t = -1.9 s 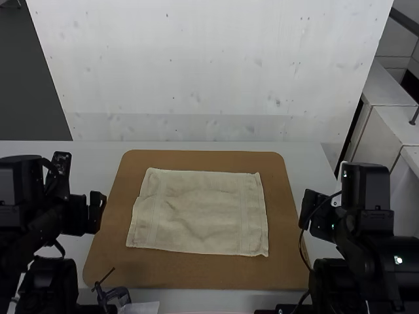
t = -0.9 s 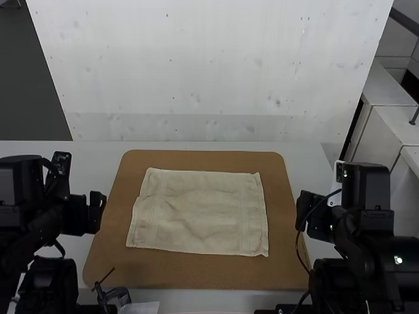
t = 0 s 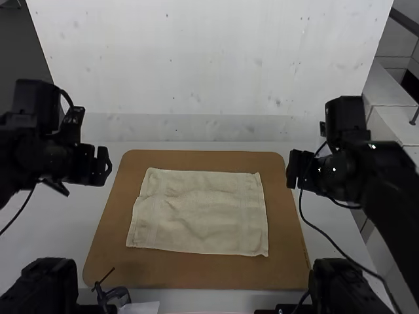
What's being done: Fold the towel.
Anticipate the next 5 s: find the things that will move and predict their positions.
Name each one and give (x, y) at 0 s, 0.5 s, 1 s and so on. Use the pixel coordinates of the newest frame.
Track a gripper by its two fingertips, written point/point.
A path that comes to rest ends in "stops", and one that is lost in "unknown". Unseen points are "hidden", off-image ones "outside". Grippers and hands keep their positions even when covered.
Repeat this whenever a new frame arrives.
beige towel: (200, 213) (200, 213) (200, 213) (200, 213) (200, 213) (200, 213) (200, 213) (200, 211) (202, 207) (204, 204) (205, 205)
left gripper: (67, 194)/(110, 168) (92, 164)/(129, 169) (96, 156)/(133, 160) (98, 160)/(135, 164) (119, 176)/(147, 178) (132, 175)/(150, 176) (144, 173)/(153, 174) (150, 174)/(153, 174) (146, 177)/(149, 177) (141, 181)/(144, 180) (140, 188)/(144, 187)
right gripper: (288, 174)/(331, 183) (258, 163)/(295, 167) (247, 175)/(273, 177) (250, 179)/(263, 179) (253, 178)/(256, 178) (253, 178)/(256, 178) (253, 178)/(256, 178) (254, 179)/(257, 179) (258, 183)/(261, 183) (262, 186)/(265, 186) (264, 191)/(267, 191)

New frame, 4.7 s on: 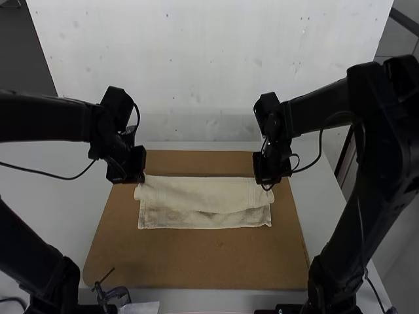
beige towel: (204, 202) (205, 207) (206, 213) (206, 210) (206, 211) (207, 211) (208, 211) (224, 209) (249, 204) (244, 201) (230, 201)
left gripper: (139, 182)/(143, 181) (141, 192)/(144, 191) (142, 201)/(145, 201) (147, 194)/(151, 193) (124, 193)/(153, 181) (122, 186)/(151, 173) (119, 178)/(149, 165) (117, 175)/(147, 162) (114, 176)/(145, 163) stops
right gripper: (263, 188)/(266, 188) (265, 194)/(268, 194) (266, 200)/(270, 200) (262, 195)/(265, 195) (257, 191)/(276, 192) (261, 197)/(274, 198) (265, 204)/(272, 204) (284, 203)/(288, 204) (301, 192)/(305, 193) (263, 180)/(267, 181) (219, 183)/(223, 182)

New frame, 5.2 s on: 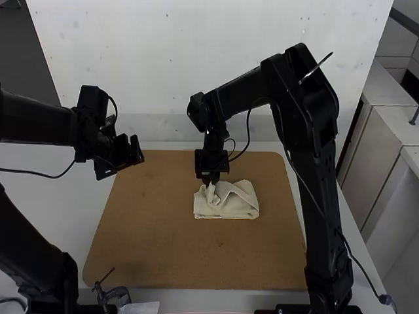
left gripper: (113, 175)/(143, 161) (112, 179)/(143, 165) (111, 181)/(142, 168) (111, 180)/(142, 167) (112, 179)/(142, 165) (111, 180)/(142, 167) (106, 176)/(137, 162) (92, 161)/(127, 147) (76, 141)/(116, 130) (59, 122)/(105, 113) (56, 153)/(102, 146)
right gripper: (207, 186)/(211, 186) (215, 177)/(219, 177) (219, 186)/(222, 186) (210, 197)/(213, 197) (198, 196)/(201, 196) (190, 191)/(201, 191) (207, 147)/(233, 152) (237, 126)/(272, 136) (266, 137)/(304, 149) (295, 148)/(337, 163) (301, 154)/(344, 168)

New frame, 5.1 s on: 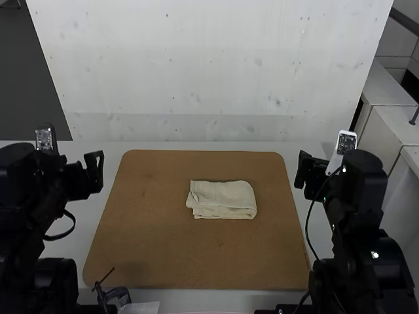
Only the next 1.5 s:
left gripper: (56, 162)/(102, 155) (56, 192)/(102, 189) (54, 200)/(100, 198) (54, 200)/(100, 198)
right gripper: (301, 155)/(344, 168) (299, 181)/(344, 189) (299, 197)/(345, 204) (298, 203)/(344, 209)

